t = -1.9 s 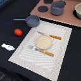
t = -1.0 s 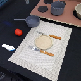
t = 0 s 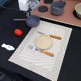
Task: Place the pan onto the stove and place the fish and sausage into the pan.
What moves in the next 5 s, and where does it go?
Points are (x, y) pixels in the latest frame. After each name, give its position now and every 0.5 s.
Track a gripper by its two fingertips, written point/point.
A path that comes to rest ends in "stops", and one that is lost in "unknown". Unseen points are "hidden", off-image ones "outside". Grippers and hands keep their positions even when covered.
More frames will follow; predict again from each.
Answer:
gray pan with long handle: (31, 21) (31, 21) (31, 21) (31, 21) (31, 21) (31, 21) (31, 21) (34, 19) (36, 12) (39, 5) (40, 1)
gripper: (28, 14)/(34, 8) (27, 18)/(33, 12) (26, 21)/(33, 16) (24, 24)/(31, 19) (24, 26)/(31, 21) (26, 24)/(29, 23) (28, 24)/(28, 24) (29, 20)/(29, 20) (30, 12)/(30, 12) (34, 6)/(34, 5) (36, 1)/(36, 1)

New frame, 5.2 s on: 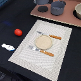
gray pan with long handle: (40, 0) (42, 2) (43, 3) (42, 5) stops
gripper: (36, 0)/(36, 0) (38, 1)/(38, 1) (39, 4)/(40, 4) (38, 7)/(38, 6) (40, 7)/(40, 7) outside outside (27, 4)/(37, 0) (22, 14)/(31, 9) (17, 23)/(23, 16) (12, 31)/(17, 22)

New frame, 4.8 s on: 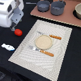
white and blue toy fish: (8, 47) (8, 47) (8, 47) (8, 47) (8, 47) (8, 48) (8, 48) (8, 49) (16, 38) (23, 25) (31, 16)
gripper: (13, 28)/(19, 19) (10, 35)/(16, 27) (6, 42)/(13, 33) (6, 46)/(13, 37) (4, 50)/(11, 41) (4, 51)/(11, 42) (4, 51)/(9, 45) (7, 49)/(9, 46) (13, 38)/(16, 35) (21, 25)/(23, 22) (30, 16)/(31, 13)

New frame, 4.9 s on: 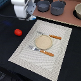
white and blue toy fish: (29, 18) (36, 7) (40, 2) (41, 1) (43, 0) (43, 5) (44, 6) stops
gripper: (28, 18)/(30, 15) (36, 7)/(37, 5) (40, 2)/(40, 0) (41, 0)/outside outside outside (44, 1)/outside (42, 2)/outside (36, 9)/(38, 3) (28, 16)/(33, 10) (19, 23)/(27, 16)

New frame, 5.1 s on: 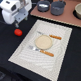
red oval toy sausage: (18, 33) (18, 33) (18, 33) (18, 33) (18, 33) (18, 33) (23, 28) (28, 15) (34, 8) (40, 2) (44, 1)
gripper: (18, 24)/(25, 18) (15, 29)/(23, 23) (15, 33)/(23, 27) (14, 35)/(22, 29) (14, 35)/(22, 29) (16, 34)/(20, 30) (20, 30)/(24, 26) (26, 14)/(30, 10) (33, 7)/(36, 4) (39, 1)/outside (44, 1)/outside

